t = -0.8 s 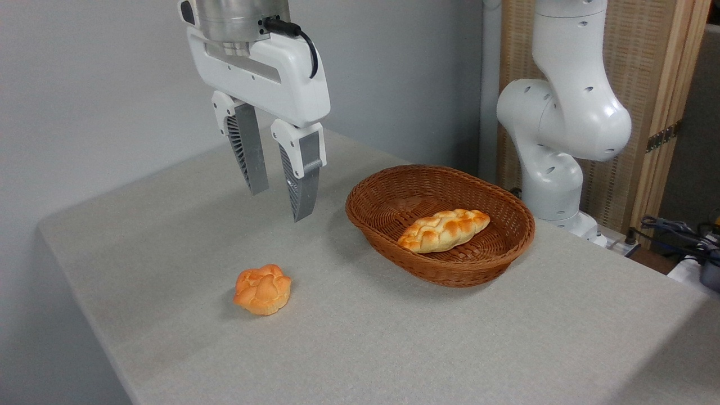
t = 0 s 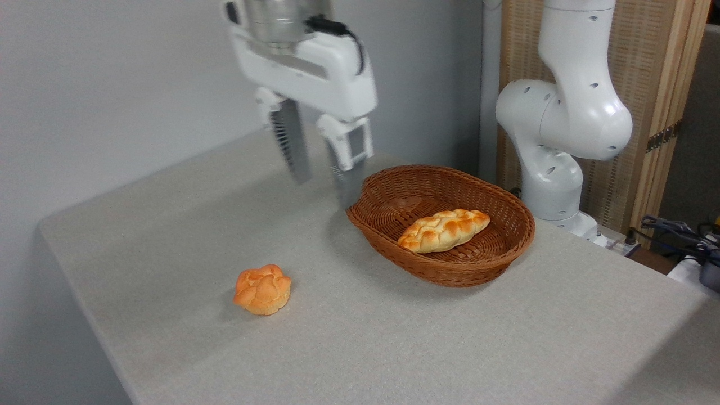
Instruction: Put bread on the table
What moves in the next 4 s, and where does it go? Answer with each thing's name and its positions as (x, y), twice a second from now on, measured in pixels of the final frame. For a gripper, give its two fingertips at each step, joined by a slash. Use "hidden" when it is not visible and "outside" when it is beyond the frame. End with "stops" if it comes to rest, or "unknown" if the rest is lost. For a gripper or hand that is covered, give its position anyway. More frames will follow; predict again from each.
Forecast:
long braided bread loaf: (444, 231) (444, 231) (444, 231) (439, 227) (414, 203) (388, 179) (331, 275) (316, 322) (305, 335)
robot gripper: (302, 182)/(349, 209) (376, 200)/(408, 223) (437, 218)/(457, 236) (440, 223)/(455, 239) (413, 198)/(429, 212) (386, 172)/(404, 186) (331, 265)/(350, 282) (309, 297)/(336, 320) (288, 288)/(326, 318)

